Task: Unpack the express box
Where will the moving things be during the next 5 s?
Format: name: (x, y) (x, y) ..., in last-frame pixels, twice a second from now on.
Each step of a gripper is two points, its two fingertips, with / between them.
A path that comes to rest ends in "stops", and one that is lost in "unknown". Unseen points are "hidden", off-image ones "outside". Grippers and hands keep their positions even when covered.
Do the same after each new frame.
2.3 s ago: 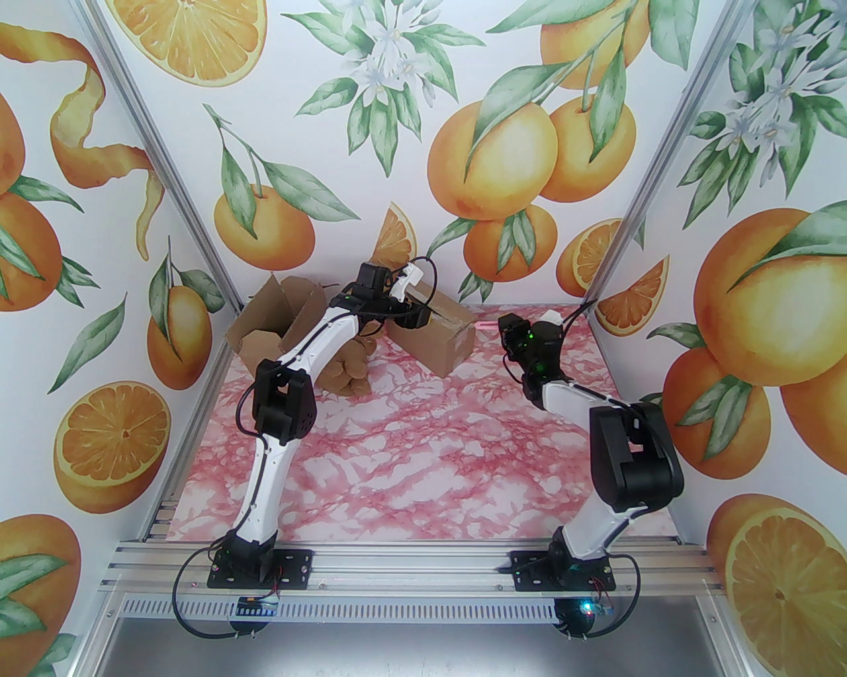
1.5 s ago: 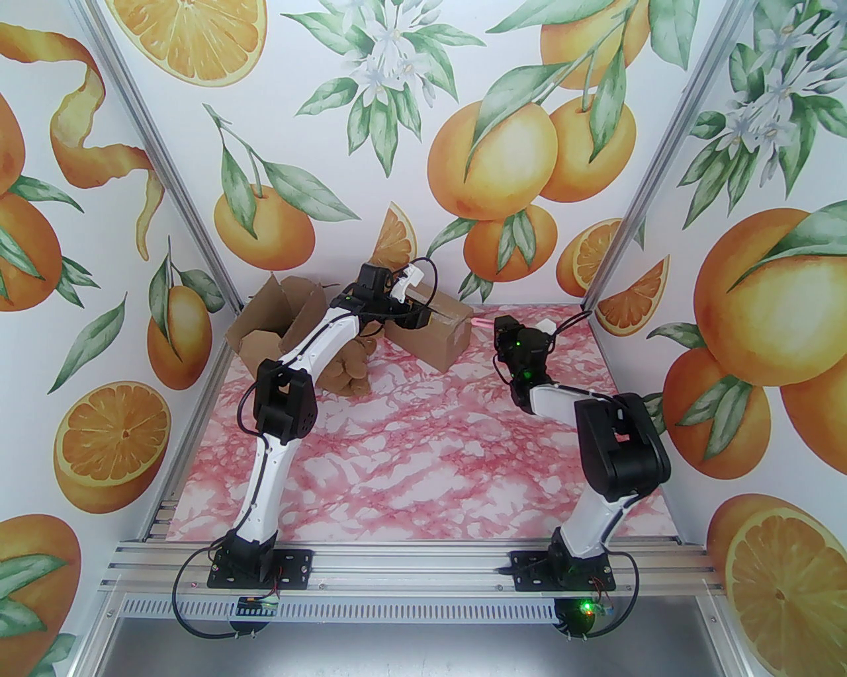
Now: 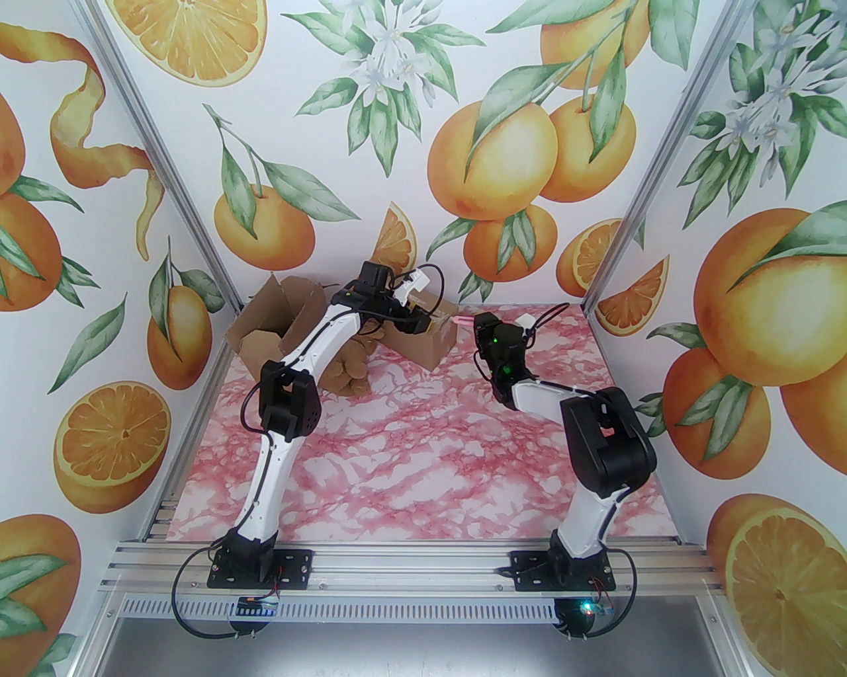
taped cardboard box: (420, 327) (412, 321) (404, 316) (402, 313) (404, 312) (409, 308) (415, 304) (425, 309) (436, 319) stops
pink utility knife: (472, 320) (466, 319) (460, 318) (458, 316) (458, 314) (461, 315) (458, 319) (465, 321) (491, 335) (512, 368) (510, 383)
left gripper: (426, 319)/(420, 313) (427, 336)/(420, 330) (427, 353)/(421, 347) (426, 354)/(419, 349) (423, 345)/(417, 340) (425, 336)/(419, 330) (431, 330)/(424, 325) (431, 331)/(425, 325) (426, 329)/(420, 322) (418, 315)/(412, 310) (415, 300)/(408, 296)
right gripper: (479, 317)/(479, 325) (474, 316)/(474, 324) (468, 314)/(468, 322) (466, 313)/(466, 321) (466, 311)/(466, 319) (468, 313)/(467, 321) (464, 318)/(463, 326) (472, 319)/(470, 327) (498, 332)/(497, 340) (519, 356)/(522, 371) (504, 334)/(511, 352)

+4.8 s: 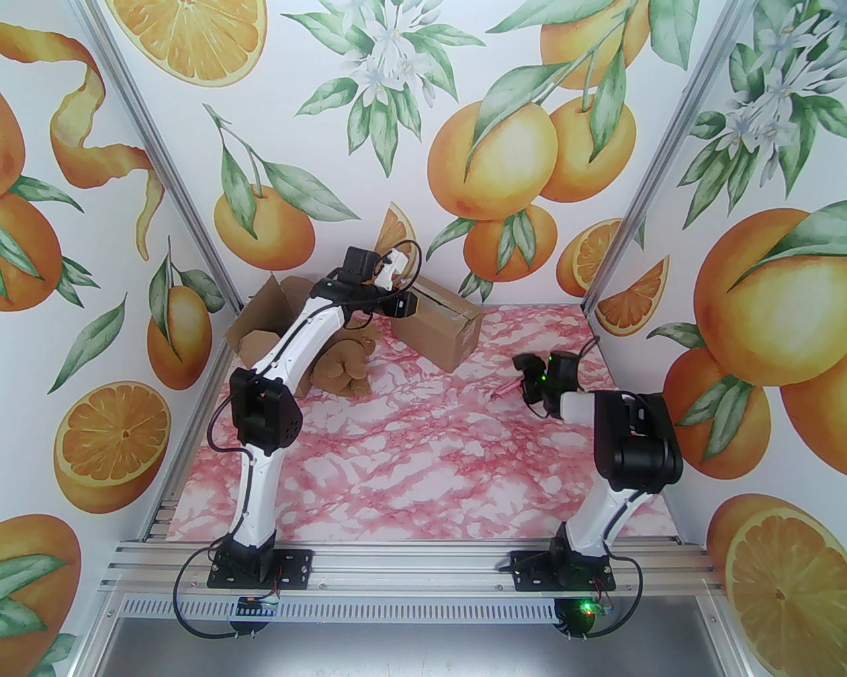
taped cardboard box: (437, 324) (437, 324) (434, 325) (426, 334) (417, 337) (416, 335) (414, 332) (405, 329) stops
left gripper: (414, 301)/(408, 298) (416, 298)/(409, 294) (421, 303)/(414, 299) (421, 309)/(414, 305) (423, 324)/(416, 321) (415, 330)/(409, 326) (407, 330)/(402, 326) (386, 312)/(381, 308) (383, 303)/(378, 299) (402, 317)/(396, 313) (393, 322)/(388, 318)
right gripper: (516, 361)/(524, 386) (486, 294)/(490, 300) (453, 308)/(457, 315) (444, 328)/(460, 350) (430, 331)/(446, 349) (427, 330)/(443, 346) (425, 327)/(440, 343) (425, 327)/(440, 340) (425, 318)/(439, 331) (416, 305)/(428, 316) (405, 309)/(416, 314)

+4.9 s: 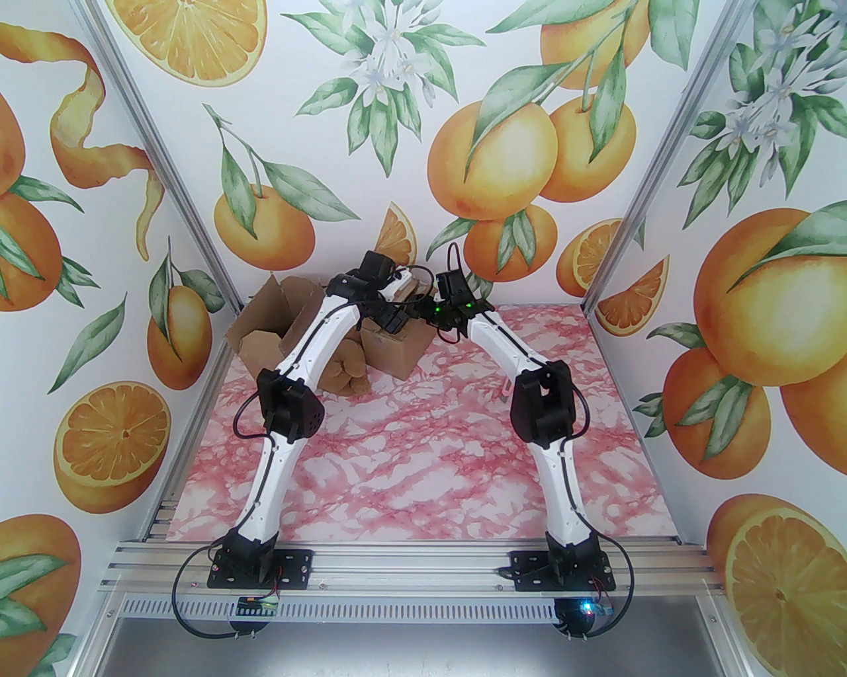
grey and white plush toy: hidden hidden (391, 319) (395, 317) (408, 314) (409, 313) (411, 311) (412, 310) (414, 311) (413, 303) (417, 294)
left gripper: (396, 323)/(390, 319) (386, 319)/(380, 315) (373, 304)/(367, 301) (373, 292)/(367, 290) (393, 297)/(388, 295) (399, 304)/(394, 302) (401, 310)/(396, 307) (402, 314)/(397, 311) (405, 317)/(400, 315) (394, 312)/(388, 309) (382, 308)/(377, 306)
right gripper: (406, 308)/(417, 313) (403, 311)/(413, 317) (408, 304)/(416, 312) (413, 288)/(420, 298) (412, 287)/(421, 297) (431, 321)/(439, 329) (437, 296)/(447, 304) (423, 275)/(436, 291) (417, 296)/(434, 323) (416, 297)/(431, 311) (422, 296)/(436, 291)

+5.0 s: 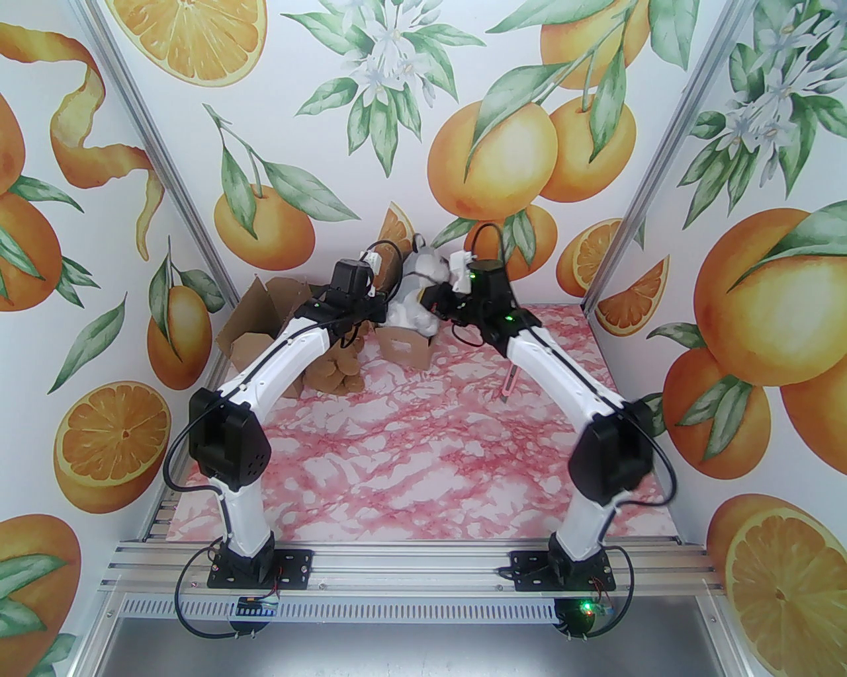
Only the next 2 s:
taped cardboard box: (409, 324) (404, 333) (397, 337) (390, 340) (384, 344)
grey and white plush toy: (417, 294) (475, 286) (479, 370) (480, 374) (480, 378)
left gripper: (381, 308)/(376, 305) (383, 313)/(377, 311) (401, 312)/(371, 311) (351, 366)/(308, 366) (302, 420)/(245, 422)
right gripper: (422, 296)/(437, 290) (496, 279)/(508, 274) (473, 333)/(500, 349) (492, 371)/(521, 379) (512, 410)/(543, 410)

